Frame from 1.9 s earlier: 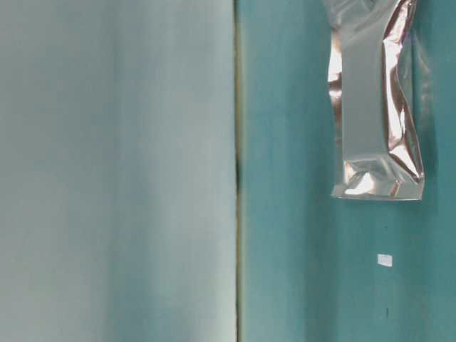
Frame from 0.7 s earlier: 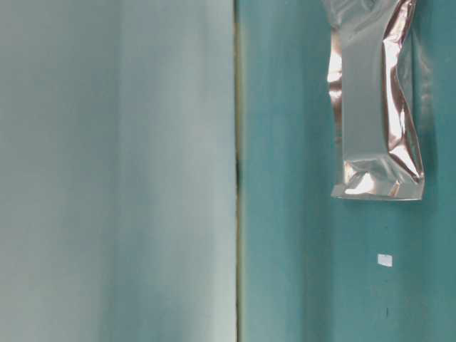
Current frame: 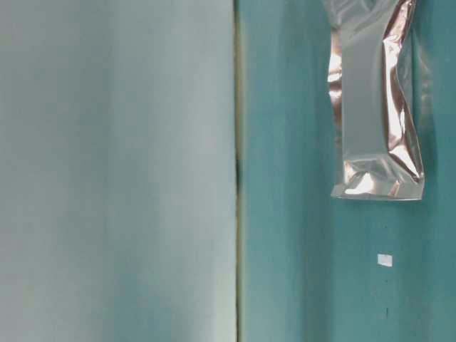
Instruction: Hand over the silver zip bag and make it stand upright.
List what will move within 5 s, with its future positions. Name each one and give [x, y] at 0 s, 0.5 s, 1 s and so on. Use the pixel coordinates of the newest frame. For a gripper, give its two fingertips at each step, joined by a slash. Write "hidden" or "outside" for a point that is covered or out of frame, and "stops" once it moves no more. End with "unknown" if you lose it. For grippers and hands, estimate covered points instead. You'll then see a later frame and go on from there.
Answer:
silver zip bag: [375, 97] [375, 97] [375, 97] [375, 97] [375, 97] [375, 97] [368, 95] [340, 93] [287, 85] [244, 88] [256, 109]
left gripper: outside outside [334, 6]/[328, 1] [343, 17]/[337, 8] [353, 21]/[346, 11] [367, 15]/[360, 6] [385, 14]/[381, 9] [310, 20]/[306, 17] [221, 42]/[217, 40] [174, 76]/[171, 75] [193, 99]/[189, 99]

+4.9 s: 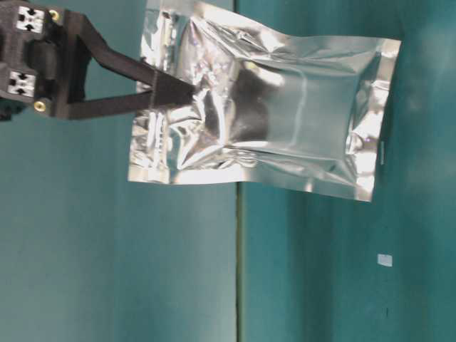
silver zip bag: [258, 105] [248, 135] [251, 140] [254, 144] [257, 143] [259, 142] [261, 141] [264, 141] [266, 143] stops
left gripper: [194, 93]/[190, 93] [187, 128]/[183, 128] [192, 133]/[188, 132] [196, 138]/[194, 137] [200, 136]/[197, 136] [202, 135]/[200, 135] [204, 136]/[201, 136] [207, 137]/[204, 137] [211, 140]/[208, 140] [212, 140]/[209, 140] [216, 139]/[213, 139]
right gripper: outside outside outside outside outside [173, 331]/[168, 329] [216, 307]/[207, 302] [256, 285]/[243, 276] [285, 251]/[269, 249] [309, 214]/[292, 221] [326, 179]/[307, 189]

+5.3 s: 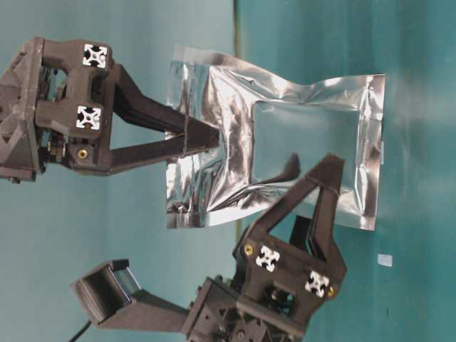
silver zip bag: [271, 142] [271, 142] [272, 142] [272, 141] [269, 138] [262, 136] stops
left gripper: [219, 138]/[216, 138] [220, 137]/[217, 137] [220, 137]/[217, 137] [221, 137]/[216, 137] [218, 133]/[205, 135] [165, 113]/[154, 113] [112, 54]/[105, 42] [93, 24]/[88, 8] [79, 13]/[73, 4] [64, 2]/[57, 0] [66, 2]/[59, 0]
right gripper: [336, 156]/[316, 170] [336, 141]/[318, 157] [330, 144]/[321, 151] [330, 144]/[321, 151] [329, 144]/[319, 150] [327, 146]/[317, 151] [328, 147]/[318, 153] [330, 147]/[320, 153] stops

